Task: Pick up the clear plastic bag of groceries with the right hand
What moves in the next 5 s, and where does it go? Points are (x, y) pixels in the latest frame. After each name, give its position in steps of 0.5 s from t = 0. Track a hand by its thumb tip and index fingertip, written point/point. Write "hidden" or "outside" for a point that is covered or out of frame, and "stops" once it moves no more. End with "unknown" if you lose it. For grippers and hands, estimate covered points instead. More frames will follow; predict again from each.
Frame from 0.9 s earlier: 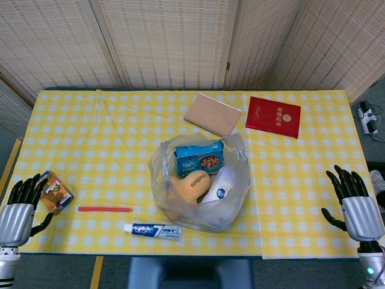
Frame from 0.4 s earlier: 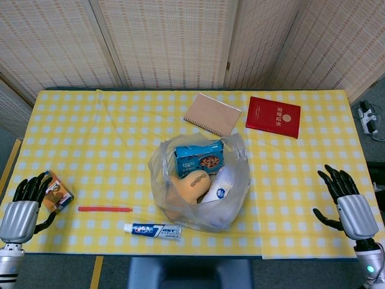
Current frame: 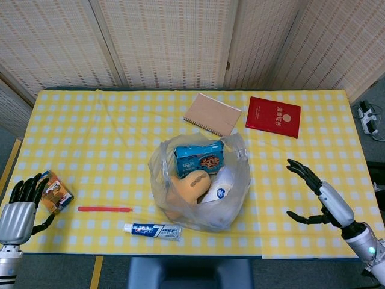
clear plastic bag of groceries: (200, 183) (200, 183) (200, 183) (200, 183) (200, 185) (201, 186) (201, 186) (199, 187) (192, 190) (162, 194) (200, 175)
toothpaste tube: (153, 231) (153, 231) (153, 231) (153, 231) (153, 231) (153, 231) (153, 231) (153, 231) (153, 231) (139, 237) (139, 237)
blue cookie box: (199, 158) (199, 158) (199, 158) (199, 158) (199, 158) (199, 158) (199, 158) (199, 160) (196, 164) (167, 169) hidden
orange plush toy: (186, 191) (186, 191) (186, 191) (186, 191) (186, 191) (186, 192) (186, 192) (182, 192) (174, 192) (137, 195) (180, 176)
white packet with blue logo: (218, 194) (218, 194) (218, 194) (218, 195) (218, 195) (218, 196) (218, 196) (217, 197) (214, 200) (175, 215) (212, 197)
left robot hand: (53, 214)/(49, 178) (51, 214)/(46, 178) (49, 214)/(42, 177) (48, 214)/(40, 176) (44, 214)/(35, 176) (40, 217)/(28, 179) (32, 219)/(19, 179) stops
right robot hand: (288, 212)/(287, 167) (271, 202)/(260, 158) (259, 196)/(247, 157) (242, 197)/(221, 161) (224, 207)/(204, 163) (199, 211)/(182, 163) (179, 216)/(160, 169) (167, 210)/(149, 163) (158, 210)/(138, 156) (171, 194)/(152, 149) (185, 166)/(179, 167)

